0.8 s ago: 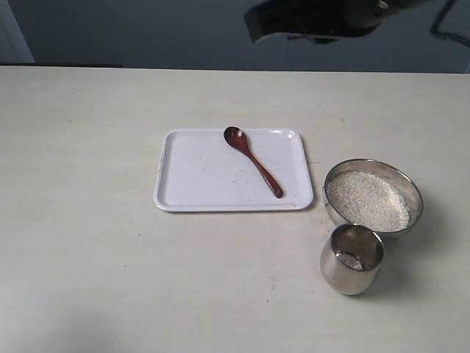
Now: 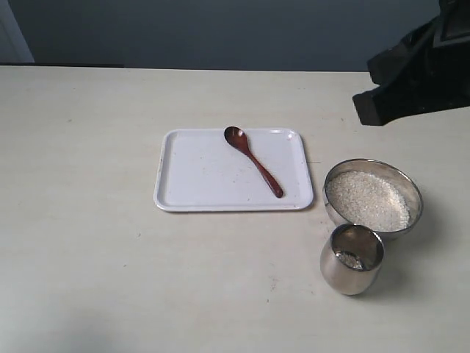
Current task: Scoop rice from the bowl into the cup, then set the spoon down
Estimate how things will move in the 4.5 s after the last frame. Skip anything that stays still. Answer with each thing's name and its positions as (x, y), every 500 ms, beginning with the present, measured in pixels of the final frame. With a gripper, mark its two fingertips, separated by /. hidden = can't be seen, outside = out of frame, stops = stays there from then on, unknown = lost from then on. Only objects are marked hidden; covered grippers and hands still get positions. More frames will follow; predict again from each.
robot's right gripper: (380, 71)/(380, 71) (444, 17)/(444, 17) outside outside outside stops

